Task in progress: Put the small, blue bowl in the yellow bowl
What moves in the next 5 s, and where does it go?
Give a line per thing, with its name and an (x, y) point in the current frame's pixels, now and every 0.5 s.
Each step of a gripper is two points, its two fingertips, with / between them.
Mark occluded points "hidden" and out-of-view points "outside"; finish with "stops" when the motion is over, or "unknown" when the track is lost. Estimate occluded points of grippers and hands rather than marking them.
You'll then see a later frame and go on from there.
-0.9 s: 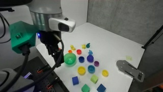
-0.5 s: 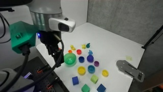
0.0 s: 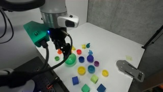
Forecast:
gripper: (65, 59)/(58, 50) (75, 59)/(68, 51) (78, 64)/(72, 57) (79, 68)/(73, 60) (80, 68)/(74, 61) (82, 70)/(77, 62) (88, 73)/(85, 65) (93, 76)/(90, 68) (91, 78)/(91, 70) (89, 77)/(90, 69) (88, 75)/(89, 68)

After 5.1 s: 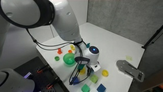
gripper: (88, 74)/(89, 68) (89, 73)/(90, 69) (90, 72)/(90, 71) (90, 72)/(90, 71) (85, 73)/(85, 71) (82, 70)/(81, 69) (81, 70)/(81, 69) (81, 72)/(81, 71) (82, 71)/(81, 70) stops

